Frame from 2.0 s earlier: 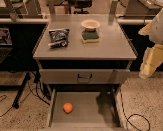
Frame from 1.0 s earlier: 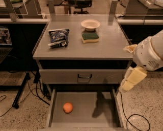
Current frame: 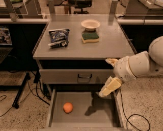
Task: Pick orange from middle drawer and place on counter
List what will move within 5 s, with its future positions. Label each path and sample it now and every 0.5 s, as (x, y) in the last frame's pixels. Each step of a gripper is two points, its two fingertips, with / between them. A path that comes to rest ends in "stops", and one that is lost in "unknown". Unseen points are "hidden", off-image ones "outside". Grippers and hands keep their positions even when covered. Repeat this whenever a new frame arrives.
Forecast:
robot gripper: (101, 95)/(106, 60) (97, 106)/(105, 73) (92, 118)/(101, 88) (87, 120)/(97, 92) (82, 117)/(92, 91) (82, 117)/(94, 93) (77, 115)/(91, 93) (74, 113)/(87, 92) (72, 113)/(84, 92) (71, 114)/(85, 94) (69, 116)/(84, 96)

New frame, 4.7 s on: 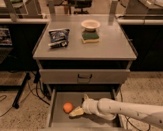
orange: (68, 108) (68, 108) (68, 108) (68, 108) (68, 108) (68, 107) (69, 107) (69, 106) (69, 104) (79, 104) (85, 103)
robot gripper: (70, 115)/(85, 95) (68, 116)/(83, 97) (66, 117)/(80, 99) (64, 117)/(78, 100) (63, 115)/(76, 99) (63, 113)/(74, 99) (64, 111)/(72, 100) (64, 109)/(71, 100) (64, 108)/(71, 99) (73, 109)/(81, 98) (79, 108)/(88, 97)

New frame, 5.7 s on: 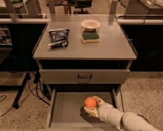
orange: (90, 103) (95, 99) (101, 90) (104, 82) (108, 73) (108, 72) (107, 64) (107, 53) (108, 46) (108, 39) (108, 35)
robot gripper: (84, 108)/(93, 97) (88, 103)/(98, 92) (93, 94)/(104, 82) (96, 87)/(108, 73) (98, 80)/(113, 63) (98, 78)/(112, 62) (97, 69)/(112, 55) (97, 58)/(113, 45) (98, 50)/(114, 39) (99, 43)/(116, 34) (99, 38)/(117, 30)

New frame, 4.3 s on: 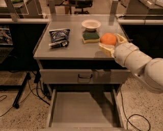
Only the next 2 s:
orange: (108, 40) (108, 36) (107, 35) stops
robot gripper: (99, 44)/(115, 35) (99, 39)/(117, 31) (98, 38)/(116, 31) (98, 38)/(115, 32) (98, 38)/(115, 32)

